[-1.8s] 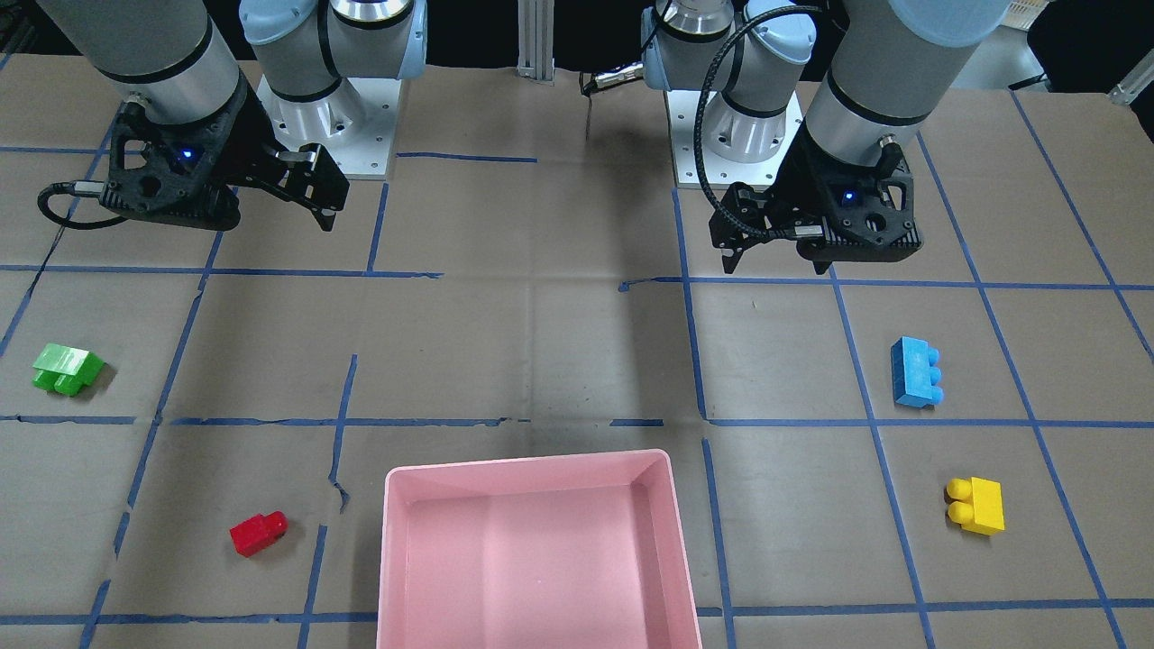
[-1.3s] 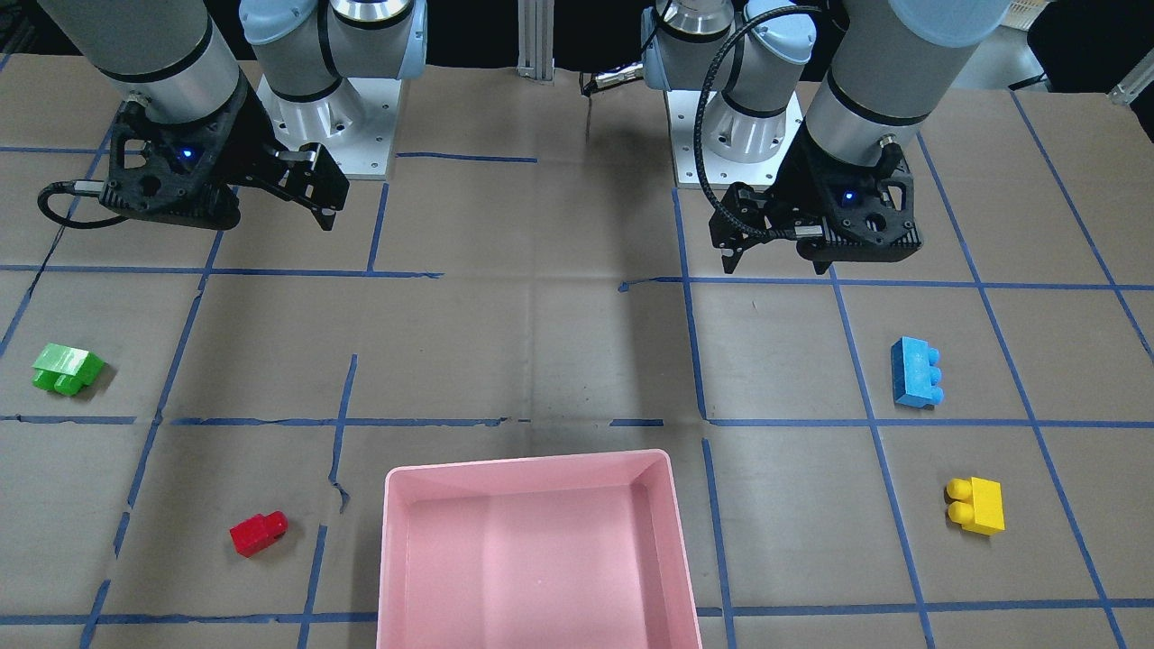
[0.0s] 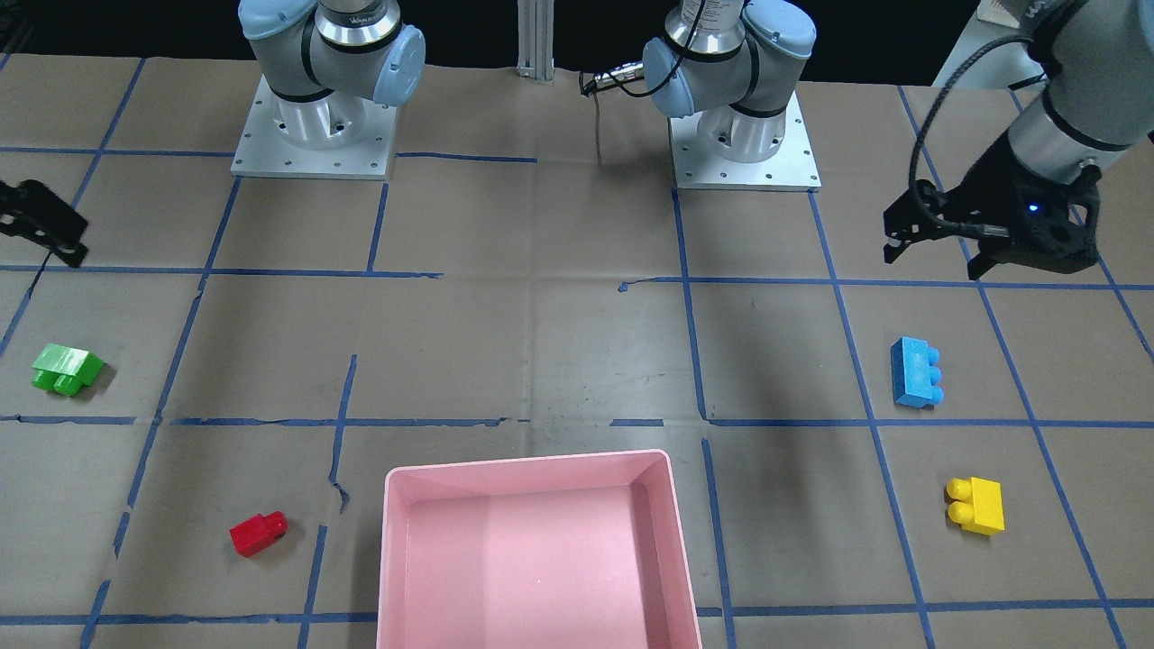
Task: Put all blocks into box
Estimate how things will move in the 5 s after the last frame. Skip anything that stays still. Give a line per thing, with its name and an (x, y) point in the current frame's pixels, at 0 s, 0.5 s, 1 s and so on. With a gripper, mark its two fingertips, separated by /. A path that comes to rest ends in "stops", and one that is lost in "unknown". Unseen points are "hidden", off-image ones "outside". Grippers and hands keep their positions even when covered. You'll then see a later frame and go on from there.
green block: (67, 370) (67, 370) (67, 370) (67, 370) (67, 370) (67, 370) (67, 370) (67, 370) hidden hidden (99, 443)
blue block: (916, 371) (916, 371) (916, 371) (916, 371) (916, 371) (912, 371) (898, 369) (885, 368) (748, 449) (611, 530) (564, 550)
robot's left gripper: (963, 275)/(887, 260) (1001, 323)/(934, 308) (995, 377)/(931, 362) (976, 402)/(916, 387) (952, 396)/(896, 381) (939, 391)/(892, 378) (932, 383)/(895, 373) (901, 387)/(859, 386) (807, 452)/(764, 462) (651, 528)/(609, 555) (584, 550)/(541, 580)
robot's right gripper: (78, 263)/outside outside outside (43, 360)/outside (76, 378)/(19, 364) (87, 382)/(32, 367) (89, 383)/(38, 369) (84, 384)/(44, 373) (39, 396)/outside outside (102, 431)/(34, 430)

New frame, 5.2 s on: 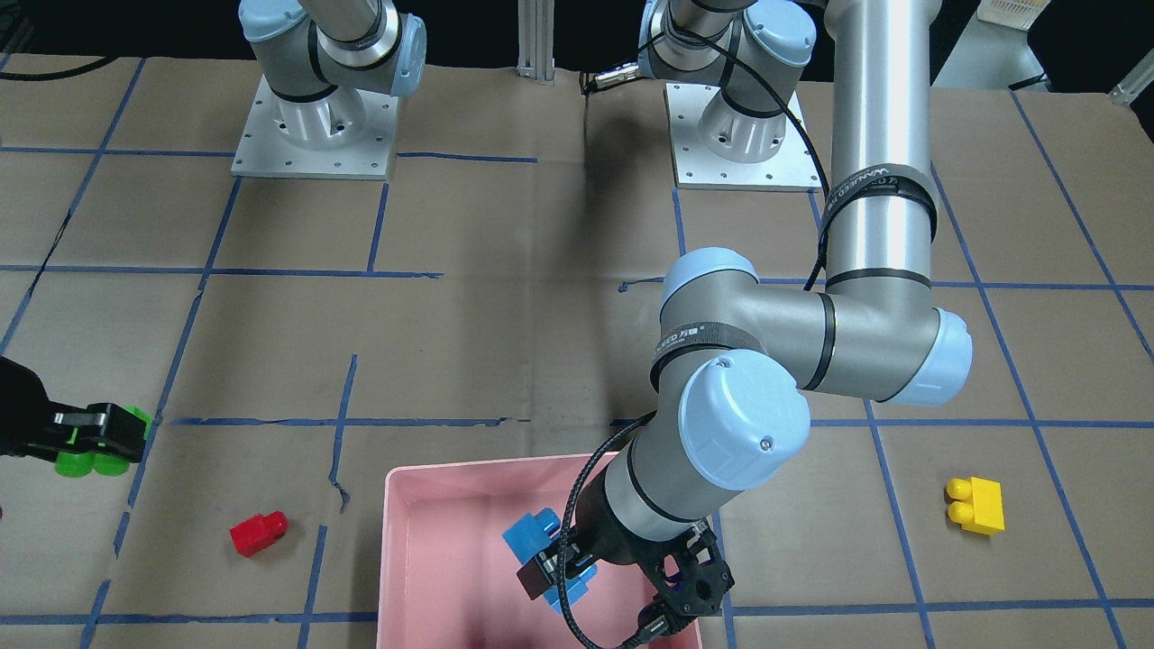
green block: (99, 443) (222, 479) (344, 514) (467, 550) (472, 554) (475, 560) (471, 570) (467, 580) stops
yellow block: (975, 505) (975, 505) (975, 505) (975, 505) (975, 505) (975, 505) (975, 505) (975, 505) (925, 513) (875, 521) (803, 537)
robot's left gripper: (587, 548)/(535, 582) (638, 526)/(566, 548) (820, 469)/(743, 464) (968, 436)/(896, 424) (1027, 477)/(958, 458) (1024, 495)/(956, 473) (1012, 498)/(946, 477) (1002, 508)/(941, 488) (990, 509)/(947, 496) (951, 507)/(905, 506) (788, 525)/(749, 545)
robot's right gripper: (136, 452)/(67, 453) (202, 513)/(132, 513) (352, 541)/(286, 536) (482, 557)/(422, 551) (509, 567)/(430, 560) (488, 566)/(402, 559) (463, 566)/(375, 559) (309, 580)/(216, 566) (216, 573)/(126, 560) (238, 547)/(166, 518) (273, 521)/(221, 476)

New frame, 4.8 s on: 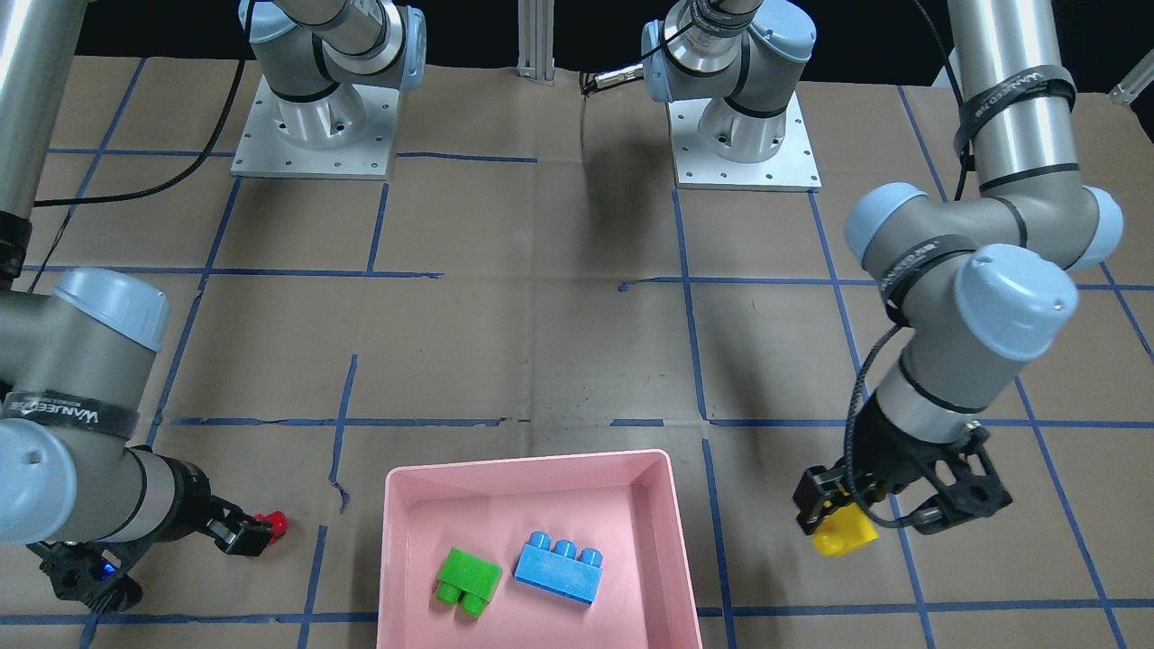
yellow block: (842, 526) (725, 558) (608, 590) (530, 611) stops
red block: (258, 532) (258, 532) (258, 532) (253, 534) (240, 541) (227, 549) (253, 554) (357, 557) (474, 570) (513, 595) (552, 620)
robot's left gripper: (849, 513)/(808, 526) (672, 569)/(638, 606) (591, 585)/(553, 647) (593, 578)/(546, 647) (696, 556)/(624, 588) (780, 410)/(699, 407) (811, 273)/(726, 258) (819, 237)/(734, 221) (840, 245)/(758, 233) stops
robot's right gripper: (263, 529)/(205, 488) (275, 536)/(232, 485) (279, 556)/(245, 500) (284, 549)/(260, 504) (283, 542)/(266, 512) (268, 550)/(257, 527) (252, 566)/(239, 541) (389, 553)/(369, 531) (499, 563)/(477, 542) (521, 580)/(472, 534) (509, 580)/(445, 529)

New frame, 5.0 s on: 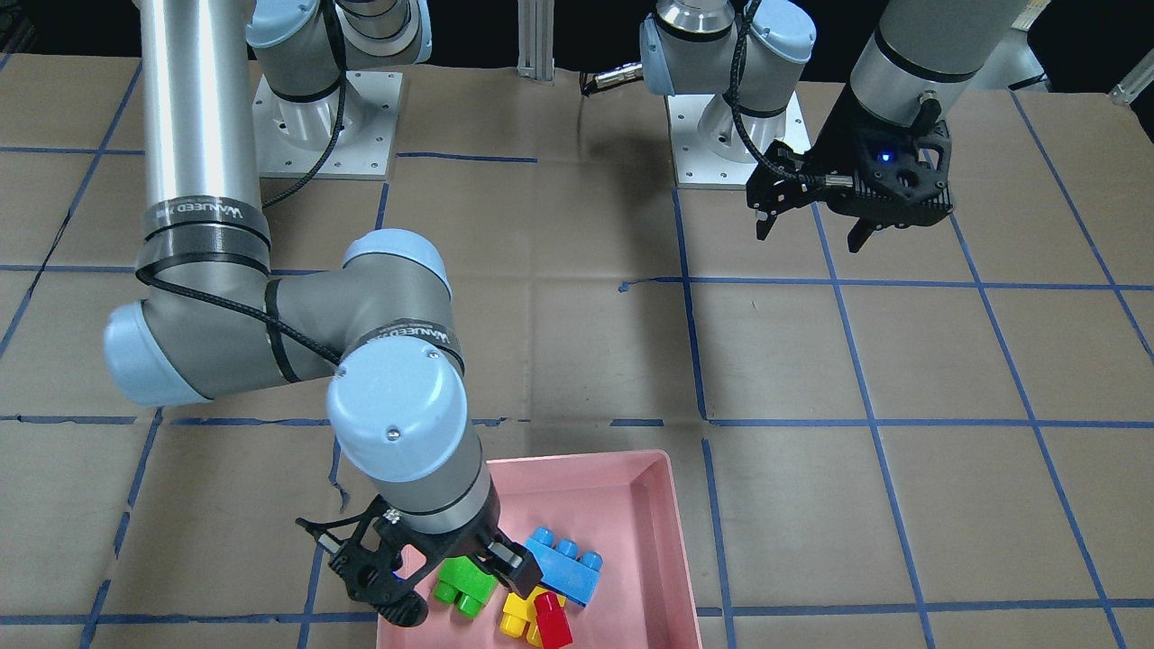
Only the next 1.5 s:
robot's right gripper: (509, 580)/(445, 529) (355, 528)/(268, 509) (276, 377)/(178, 371) (318, 275)/(225, 270)

